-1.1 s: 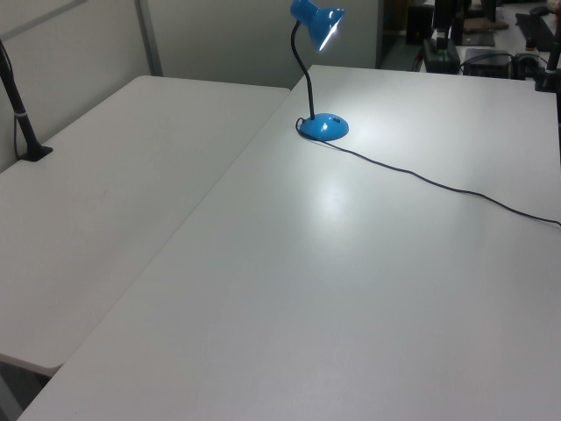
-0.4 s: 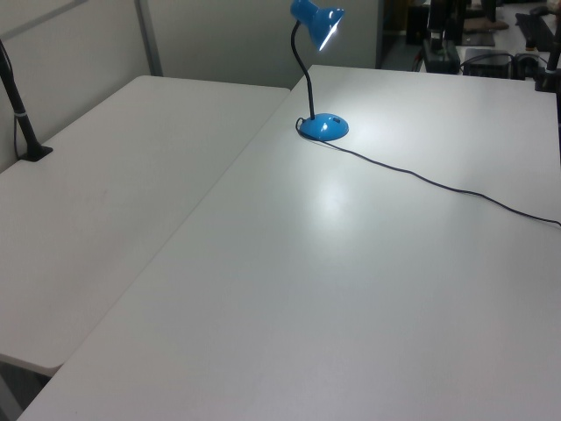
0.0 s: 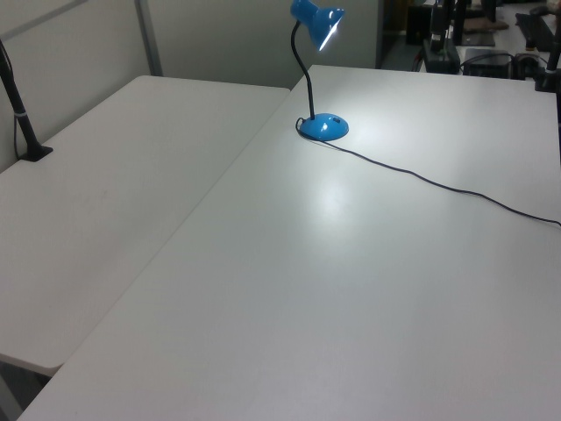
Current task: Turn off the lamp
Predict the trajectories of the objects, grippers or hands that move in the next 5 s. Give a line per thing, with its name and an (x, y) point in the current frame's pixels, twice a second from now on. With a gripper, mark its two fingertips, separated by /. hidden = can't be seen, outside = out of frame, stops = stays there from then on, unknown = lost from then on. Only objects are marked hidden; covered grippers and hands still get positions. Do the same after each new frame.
gripper: (439, 46)/(435, 50) (400, 70)/(400, 71) (367, 97)/(367, 97) (352, 107)/(352, 107) (343, 113)/(343, 113) (341, 117)/(341, 117) (340, 120)/(340, 120) (340, 120)/(340, 120) (340, 121)/(340, 121) (341, 112)/(341, 112) (365, 89)/(362, 92)

